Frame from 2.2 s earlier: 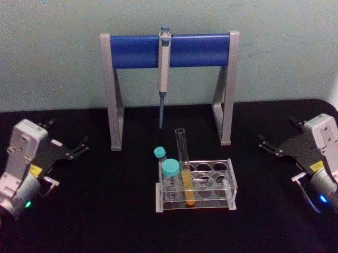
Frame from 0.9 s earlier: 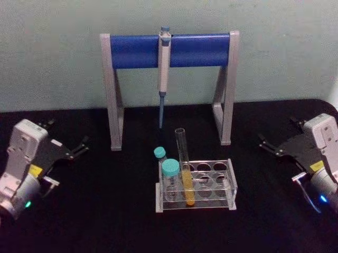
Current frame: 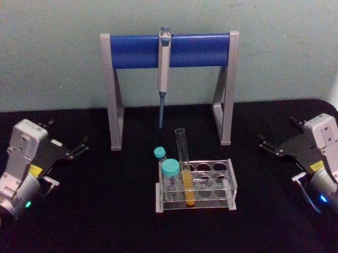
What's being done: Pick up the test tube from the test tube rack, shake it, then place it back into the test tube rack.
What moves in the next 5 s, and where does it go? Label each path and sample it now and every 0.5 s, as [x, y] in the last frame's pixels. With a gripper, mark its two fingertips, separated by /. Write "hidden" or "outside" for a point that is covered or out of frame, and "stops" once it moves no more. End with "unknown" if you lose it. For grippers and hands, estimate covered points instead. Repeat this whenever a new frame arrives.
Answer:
robot's right gripper: [262, 135]/[292, 118] [262, 135]/[292, 118] [250, 146]/[278, 129] [221, 162]/[245, 144] [200, 176]/[219, 153] [187, 167]/[205, 144] [179, 159]/[196, 136] [173, 159]/[190, 135] [173, 158]/[191, 135] [176, 154]/[187, 138] [180, 149]/[185, 143]

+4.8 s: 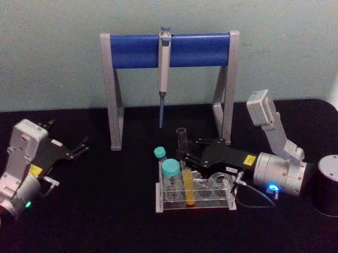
glass test tube with orange liquid: [186, 167] [187, 166] [188, 165] [188, 162] [190, 156] [195, 129] [198, 104] [201, 108] [206, 122] [193, 115] [214, 114]
robot's right gripper: [179, 150]/[185, 142] [180, 149]/[185, 143] [181, 149]/[185, 143] [181, 148]/[185, 142] [184, 145]/[189, 139] [190, 114]/[195, 108] [196, 83]/[201, 77] [206, 82]/[211, 77] [200, 107]/[205, 102] [190, 98]/[195, 92] [213, 95]/[219, 90]

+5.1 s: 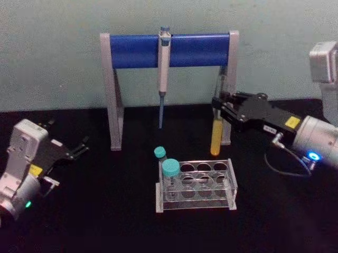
glass test tube with orange liquid: [219, 114] [202, 126] [194, 114] [204, 112] [207, 120] [202, 132] [199, 122] [207, 113] [204, 122] [198, 135] [194, 144]
robot's right gripper: [216, 98]/[221, 93] [195, 111]/[200, 105] [192, 96]/[197, 91] [200, 94]/[205, 89] [219, 100]/[224, 95] [198, 115]/[203, 110] [195, 98]/[200, 93] [205, 95]/[210, 90] [204, 96]/[210, 91] [196, 113]/[200, 107] [190, 130]/[194, 123]

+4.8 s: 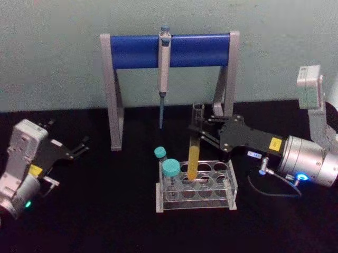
glass test tube with orange liquid: [195, 142] [193, 148] [192, 149] [190, 157] [189, 162] [189, 166] [189, 170] [186, 167] stops
robot's right gripper: [191, 126]/[195, 119] [189, 133]/[193, 126] [188, 134]/[192, 127] [185, 141]/[189, 135] [184, 149]/[188, 143] [184, 154]/[188, 148] [185, 155]/[189, 149] [180, 160]/[190, 144] [178, 164]/[194, 140] [182, 142]/[199, 116] [235, 100]/[265, 85]

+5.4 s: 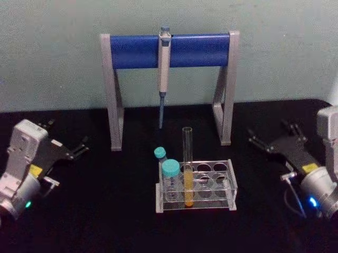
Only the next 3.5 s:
robot's right gripper: [251, 134]/[283, 124] [245, 160]/[275, 151] stops

